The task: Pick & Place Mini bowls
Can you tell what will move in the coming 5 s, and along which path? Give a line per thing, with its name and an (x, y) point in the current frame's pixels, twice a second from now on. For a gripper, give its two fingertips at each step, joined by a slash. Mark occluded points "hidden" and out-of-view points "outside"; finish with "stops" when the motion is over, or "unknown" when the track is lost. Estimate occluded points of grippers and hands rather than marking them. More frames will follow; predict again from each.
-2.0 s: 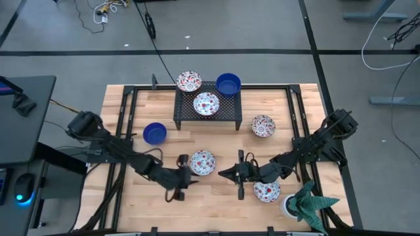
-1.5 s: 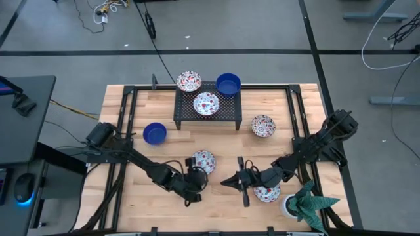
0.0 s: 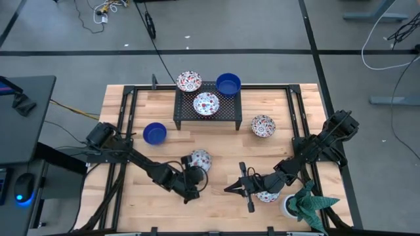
floral bowl with red outside: (199, 161) (201, 167) (206, 151) (209, 134) (209, 115) (209, 100) stops
robot's left gripper: (202, 174)/(202, 175) (203, 181)/(203, 182) (202, 176)/(202, 176) (214, 139)/(214, 140) (212, 110)/(212, 110) (215, 108)/(215, 109) (213, 110)/(213, 111) (213, 110)/(213, 110) (213, 111)/(213, 112) (212, 109)/(214, 114) (213, 112)/(214, 116)

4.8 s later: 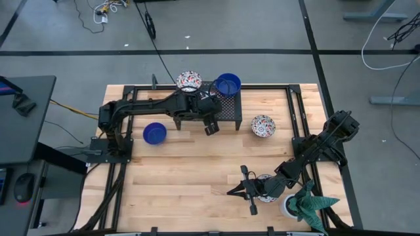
floral bowl with red outside: (266, 189) (266, 189) (266, 189) (266, 189) (266, 189) (266, 189) hidden hidden hidden (263, 186) (246, 184)
robot's left gripper: (213, 111)/(215, 116) (212, 113)/(213, 115) (211, 108)/(213, 116) (209, 111)/(210, 114) (211, 112)/(211, 113) (206, 123)/(206, 123) (205, 157)/(206, 158) (206, 178)/(206, 178) stops
robot's right gripper: (227, 195)/(227, 194) (227, 195)/(227, 194) (227, 194)/(227, 193) (227, 194)/(227, 193) (227, 193)/(226, 193) (227, 195)/(227, 194) (229, 179)/(229, 178) (254, 204)/(254, 204) (264, 216)/(264, 209) (263, 206)/(264, 198) (263, 200)/(263, 197)

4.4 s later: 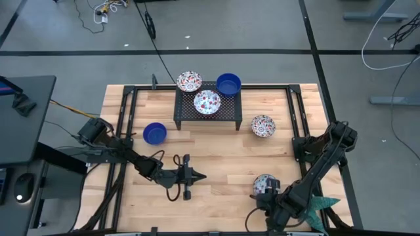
floral bowl with red outside: (266, 187) (250, 185) (234, 182) (212, 196) (211, 195) (211, 194) (210, 195) (208, 190) (208, 163) (207, 125) (209, 108)
robot's left gripper: (206, 177)/(206, 177) (206, 177)/(206, 177) (209, 177)/(209, 179) (214, 199)/(209, 212) (206, 197)/(202, 207) (204, 197)/(201, 204) (202, 201)/(202, 203) (200, 206)/(200, 206) (208, 176)/(208, 176) (207, 139)/(207, 139) (206, 110)/(206, 111)
robot's right gripper: (264, 208)/(264, 199) (263, 201)/(263, 197) (235, 195)/(235, 195) (221, 207)/(221, 207) (221, 207)/(220, 207) (219, 206)/(219, 205) (218, 205)/(218, 205) (209, 209)/(206, 204) (212, 188)/(213, 183) (226, 183)/(227, 180) (232, 180)/(233, 178)

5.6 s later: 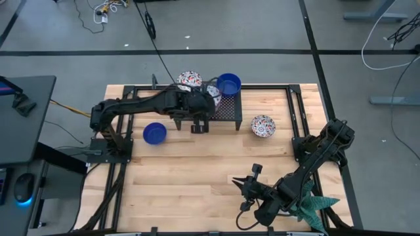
robot's left gripper: (207, 109)/(207, 110) (207, 108)/(207, 109) (207, 110)/(207, 111) (206, 111)/(206, 112) (206, 109)/(206, 111) (206, 107)/(206, 114) (208, 106)/(208, 113) (201, 106)/(202, 109) (167, 117)/(168, 118) (144, 130)/(148, 132) (140, 131)/(146, 132)
robot's right gripper: (232, 180)/(233, 178) (232, 180)/(233, 178) (232, 180)/(233, 178) (232, 180)/(233, 178) (232, 180)/(233, 178) (232, 180)/(233, 178) (232, 180)/(233, 178) (232, 181)/(232, 179) (228, 185)/(229, 183) (226, 181)/(227, 179) (224, 182)/(224, 180)

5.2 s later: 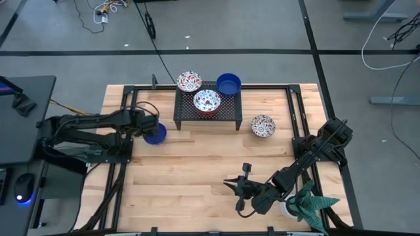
blue bowl: (155, 134) (155, 134) (155, 134) (156, 134) (162, 139) (176, 151) (190, 164) (215, 162) (229, 154) stops
robot's left gripper: (140, 131)/(145, 132) (141, 131)/(146, 131) (143, 134)/(148, 134) (143, 133)/(148, 134) (146, 135)/(146, 135) (153, 148)/(153, 148) (171, 158)/(171, 158) (209, 154)/(209, 154) (224, 142)/(224, 142) stops
robot's right gripper: (223, 182)/(224, 180) (223, 182)/(224, 180) (222, 183)/(223, 181) (222, 183)/(222, 181) (222, 184)/(222, 182) (226, 200)/(226, 198) (244, 190)/(244, 188) (253, 169)/(252, 166) (244, 174)/(240, 166) (238, 166)/(236, 159) (240, 163)/(238, 159)

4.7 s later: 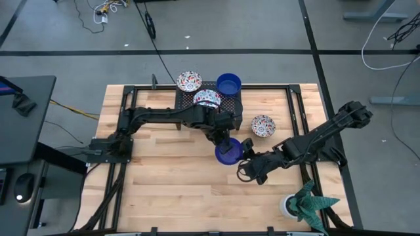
blue bowl: (229, 151) (229, 153) (229, 155) (229, 157) (238, 161) (259, 147) (261, 114) (247, 77) (228, 75) (228, 81) (228, 82)
robot's left gripper: (221, 141)/(221, 141) (221, 141)/(221, 141) (221, 143)/(221, 143) (221, 145)/(221, 146) (230, 142)/(231, 144) (226, 124)/(227, 128) (219, 156)/(220, 159) (212, 160)/(213, 163) stops
robot's right gripper: (239, 165)/(236, 159) (240, 162)/(239, 160) (241, 162)/(239, 159) (240, 163)/(238, 162) (244, 172)/(244, 172) (265, 167)/(265, 167) (274, 125)/(274, 125) (246, 91)/(246, 91) (230, 89)/(230, 89) (231, 92)/(231, 92) (232, 94)/(231, 94)

